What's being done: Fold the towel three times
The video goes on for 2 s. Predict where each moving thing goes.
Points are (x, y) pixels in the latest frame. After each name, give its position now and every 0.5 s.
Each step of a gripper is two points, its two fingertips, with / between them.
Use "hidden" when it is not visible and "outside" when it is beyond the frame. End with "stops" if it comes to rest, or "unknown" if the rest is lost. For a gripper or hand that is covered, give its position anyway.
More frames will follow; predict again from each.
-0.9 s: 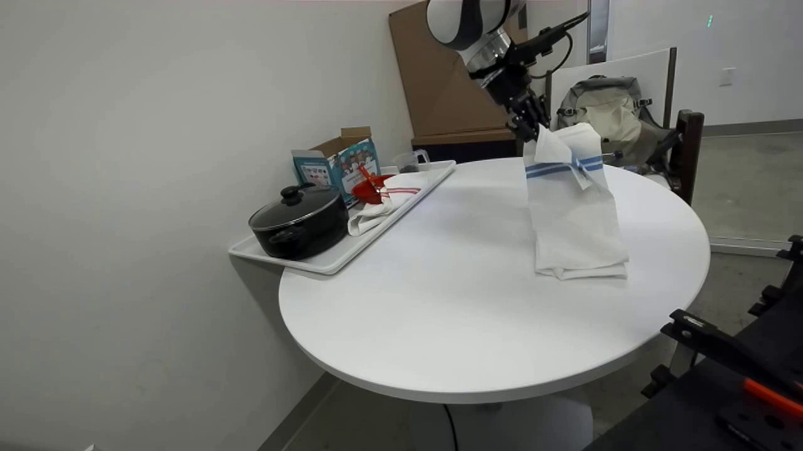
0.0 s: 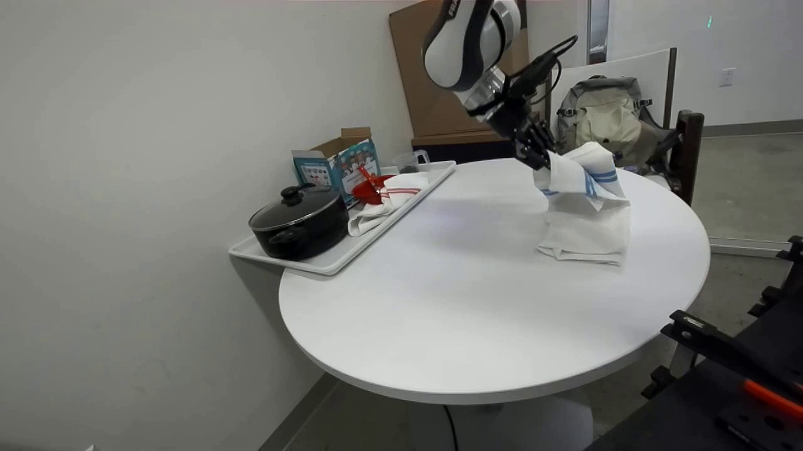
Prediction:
white towel with blue stripes: (586, 204) (602, 229) (607, 237) stops
gripper: (565, 169)/(564, 172) (593, 211)/(593, 215) (594, 208)/(598, 229) (577, 195)/(576, 227) (579, 170)/(559, 198)

